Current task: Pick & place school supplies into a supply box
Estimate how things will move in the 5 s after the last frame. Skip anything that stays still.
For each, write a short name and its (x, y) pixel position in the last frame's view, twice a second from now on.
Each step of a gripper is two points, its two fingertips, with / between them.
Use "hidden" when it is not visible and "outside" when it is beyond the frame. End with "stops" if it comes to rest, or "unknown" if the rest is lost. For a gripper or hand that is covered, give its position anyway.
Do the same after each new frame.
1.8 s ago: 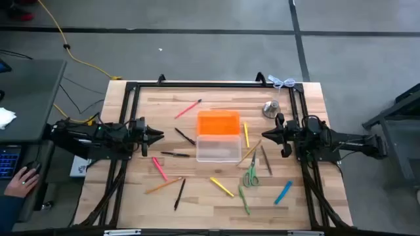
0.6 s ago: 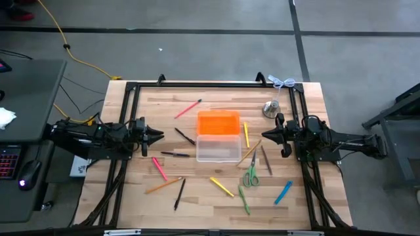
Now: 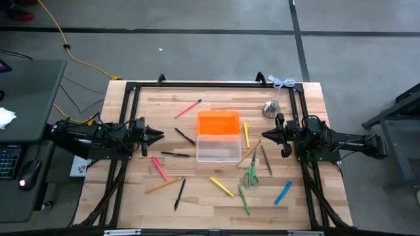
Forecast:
robot's right gripper: (262, 134)/(262, 134) (262, 134)/(262, 134) (262, 134)/(262, 134) (262, 134)/(262, 134) (262, 129)/(262, 129) (266, 121)/(266, 121) (261, 116)/(261, 116) (247, 118)/(247, 117) (244, 126)/(244, 126) (249, 131)/(249, 131) (249, 132)/(249, 132)

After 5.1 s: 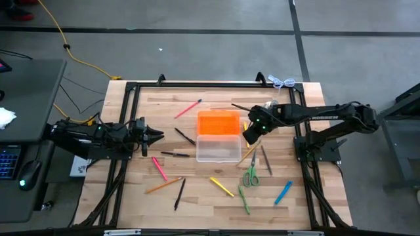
robot's right gripper: (249, 133)/(249, 133) (244, 138)/(247, 136) (245, 137)/(247, 135) (244, 137)/(247, 135) (238, 137)/(240, 136) (237, 140)/(240, 138) (240, 136)/(244, 134) (241, 139)/(244, 136) (241, 139)/(244, 136) (242, 139)/(246, 136) (245, 137)/(249, 134)

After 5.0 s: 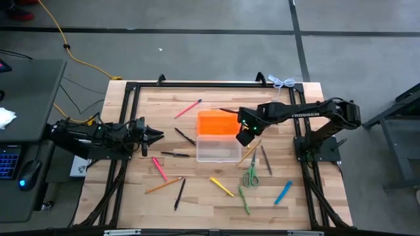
yellow marker: (246, 135) hidden hidden (246, 135) (246, 135) (246, 135) (246, 135) (247, 135) (249, 133) (251, 131) (253, 128)
robot's right gripper: (245, 137)/(249, 134) (247, 139)/(251, 136) (245, 137)/(250, 133) (246, 137)/(252, 133) (243, 137)/(249, 133) (243, 139)/(249, 135) (242, 140)/(248, 136) (245, 138)/(249, 135) (248, 137)/(249, 136) (249, 134)/(249, 133) (253, 129)/(254, 128)

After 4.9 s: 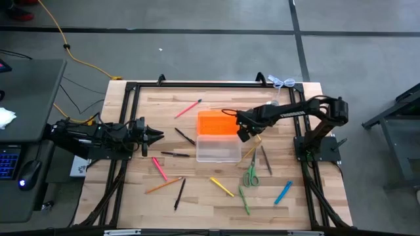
yellow marker: (253, 129) (251, 121) (248, 114) (244, 109) (237, 111) (231, 116) (227, 122) (224, 128) (225, 130) (225, 132) (222, 135)
robot's right gripper: (253, 130)/(254, 130) (253, 120)/(254, 120) (248, 112)/(249, 112) (243, 113)/(244, 112) (236, 114)/(236, 114) (230, 118)/(230, 118) (226, 122)/(227, 122) (225, 130)/(225, 129) (226, 133)/(226, 132) (226, 134)/(225, 133) (222, 137)/(222, 136)

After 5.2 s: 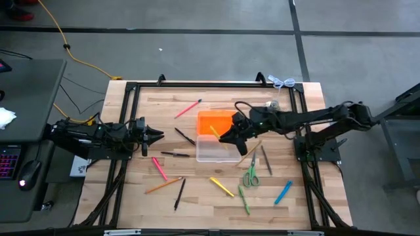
yellow marker: (219, 138) (211, 146) (210, 143) (220, 142) (226, 141) (220, 145) (215, 148) (214, 149) (221, 148) (227, 146) (226, 139)
robot's right gripper: (219, 140)/(219, 139) (212, 147)/(212, 146) (211, 144)/(211, 144) (223, 144)/(222, 144) (236, 141)/(234, 140) (233, 142)/(231, 141) (214, 149)/(214, 148) (215, 152)/(215, 151) (220, 150)/(220, 149) (227, 150)/(227, 149) (226, 140)/(226, 139)

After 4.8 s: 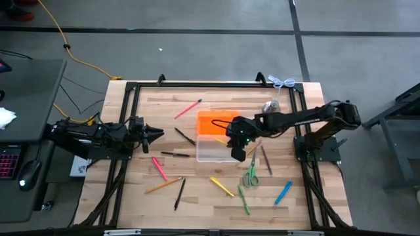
yellow marker: (228, 144) (224, 132) (223, 136) (223, 138) (222, 141) (222, 141) (222, 145) (221, 146) (221, 148) stops
robot's right gripper: (227, 146)/(227, 145) (226, 134)/(226, 133) (224, 138)/(224, 137) (223, 143)/(223, 143) (222, 143)/(222, 142) (222, 143)/(222, 143) (223, 148)/(223, 147) (223, 148)/(223, 147) (223, 151)/(223, 150) stops

